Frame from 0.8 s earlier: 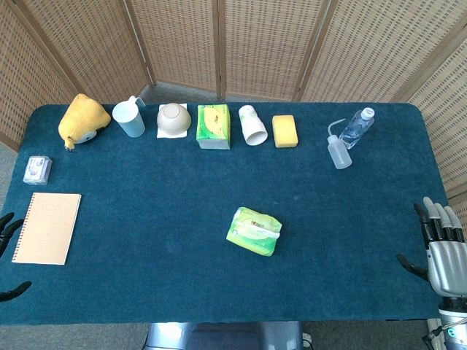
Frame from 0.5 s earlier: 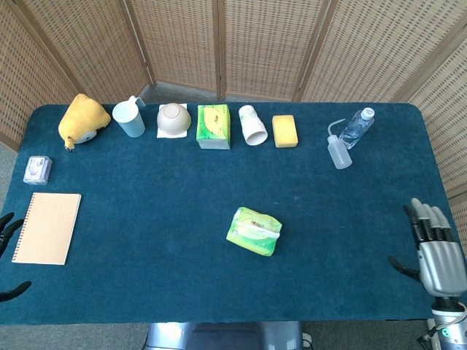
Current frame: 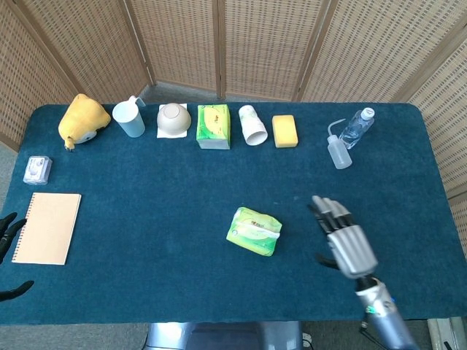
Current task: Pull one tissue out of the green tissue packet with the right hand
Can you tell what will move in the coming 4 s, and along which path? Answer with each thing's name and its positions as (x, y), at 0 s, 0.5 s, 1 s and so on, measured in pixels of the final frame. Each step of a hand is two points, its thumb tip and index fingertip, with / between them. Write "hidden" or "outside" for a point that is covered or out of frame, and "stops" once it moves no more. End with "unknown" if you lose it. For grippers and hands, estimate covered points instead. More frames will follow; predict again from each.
white tissue: (257, 230) (257, 230) (257, 230) (257, 229) (250, 225) (215, 226) (190, 243) (190, 243) (196, 233)
left robot hand: (34, 281)/(26, 220) (27, 280)/(18, 217) (23, 279)/(12, 217) (22, 278)/(10, 216) (23, 279)/(12, 216) (25, 279)/(14, 217) (24, 280)/(13, 217) (25, 281)/(15, 218) (27, 282)/(18, 219)
right robot hand: (317, 257)/(308, 205) (276, 249)/(267, 209) (266, 243)/(258, 213) (260, 234)/(258, 223) (257, 224)/(255, 216) (230, 235)/(223, 223) (199, 247)/(195, 238) (198, 249)/(175, 203) (234, 238)/(212, 191)

